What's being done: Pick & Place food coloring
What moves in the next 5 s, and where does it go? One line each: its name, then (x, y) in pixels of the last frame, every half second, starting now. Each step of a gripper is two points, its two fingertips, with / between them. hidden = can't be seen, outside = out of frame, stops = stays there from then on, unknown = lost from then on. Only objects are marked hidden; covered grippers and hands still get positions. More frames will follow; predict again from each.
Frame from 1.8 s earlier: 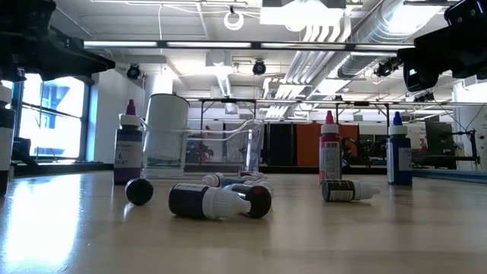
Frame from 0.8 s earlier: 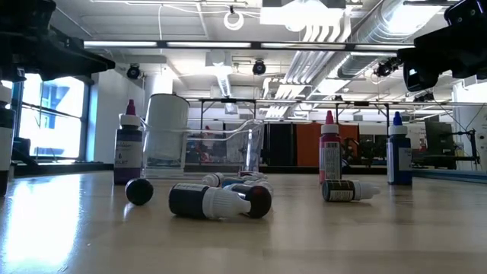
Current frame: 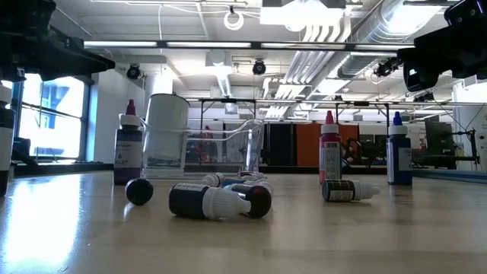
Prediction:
robot's left gripper: (115, 63)/(108, 65) (115, 63)/(108, 65) (114, 63)/(108, 65) (115, 63)/(108, 65) (115, 63)/(108, 65) (112, 60)/(104, 61) outside outside outside outside outside
robot's right gripper: (414, 45)/(399, 53) (414, 44)/(399, 53) (414, 45)/(399, 53) (414, 45)/(399, 53) (414, 45)/(399, 54) (414, 45)/(399, 52) outside outside (366, 33)/(361, 40) (322, 87)/(320, 88) (320, 108)/(320, 109)

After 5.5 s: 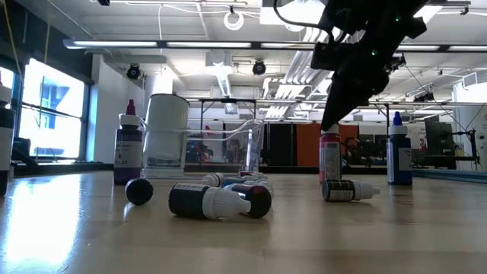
red food coloring bottle: (330, 151) (332, 151) (342, 151) (342, 151) (342, 151) (342, 151) (342, 151) (343, 151) (343, 151) (324, 141) (262, 68)
robot's right gripper: (323, 130)/(321, 130) (323, 130)/(322, 130) (323, 130)/(322, 130) (328, 129)/(324, 128) (320, 97)/(318, 95) (322, 100)/(317, 100) (340, 116)/(332, 117) (348, 147)/(339, 143) (341, 144)/(334, 141) (332, 137)/(328, 138) (257, 44)/(256, 50)

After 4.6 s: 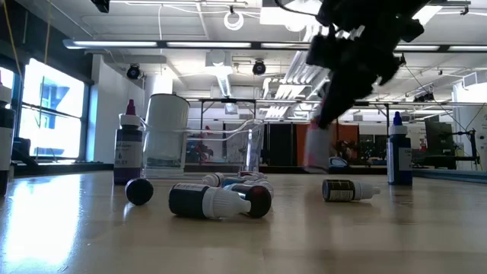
red food coloring bottle: (319, 139) (248, 50) (238, 132) (235, 146) (232, 150) stops
blue food coloring bottle: (399, 151) (399, 151) (399, 151) (399, 151) (399, 151) (399, 151) (399, 151) (397, 151) (393, 151) (368, 145) (295, 84)
robot's right gripper: (317, 124)/(313, 128) (251, 41)/(251, 45) (237, 123)/(238, 121) (234, 142)/(235, 139) (232, 140)/(234, 136) (264, 97)/(262, 95) (379, 101)/(371, 103) (409, 144)/(401, 141) (397, 153)/(389, 151) (385, 152)/(381, 152) (279, 63)/(276, 72)

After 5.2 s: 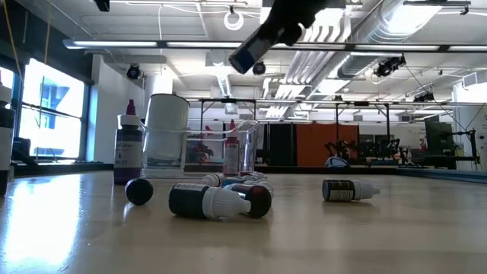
blue food coloring bottle: (256, 46) (243, 116) (246, 150) stops
violet food coloring bottle: (129, 145) (129, 145) (129, 145) (129, 145) (129, 145) (129, 145) (129, 145) (129, 145) (130, 145) (126, 145) (117, 145)
robot's left gripper: outside outside outside outside outside outside (134, 1)/outside (115, 77)/(121, 75) (130, 107)/(138, 105) (137, 127)/(145, 126) (120, 128)/(127, 128)
robot's right gripper: (258, 41)/(256, 48) (242, 115)/(241, 114) (245, 150)/(244, 148) (245, 150)/(243, 146) (253, 124)/(247, 117) (281, 27)/(280, 27) (308, 44)/(304, 56) (302, 43)/(298, 54) (302, 43)/(298, 54) (304, 50)/(300, 60) (305, 50)/(300, 61)

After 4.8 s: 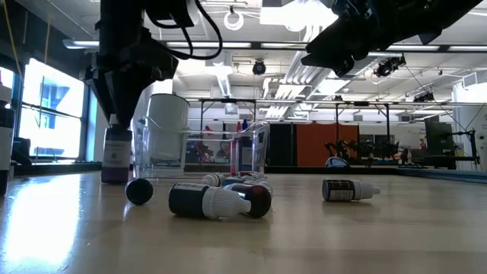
violet food coloring bottle: (117, 145) (118, 145) (173, 110) (209, 120) (240, 142) (247, 148) stops
robot's left gripper: (119, 128)/(127, 128) (121, 128)/(126, 128) (165, 102)/(170, 100) (218, 98)/(223, 96) (236, 126)/(241, 125) (247, 138)/(251, 137) (252, 113)/(257, 112) (227, 47)/(230, 41) (117, 7)/outside (8, 70)/outside (22, 56)/outside
robot's right gripper: (305, 51)/(300, 61) (305, 50)/(300, 61) (304, 49)/(300, 59) (305, 51)/(300, 62) (306, 55)/(302, 65) (308, 58)/(304, 68) (306, 58)/(302, 68) (310, 64)/(306, 74) (308, 83)/(307, 90) (302, 74)/(302, 81) (299, 66)/(298, 74)

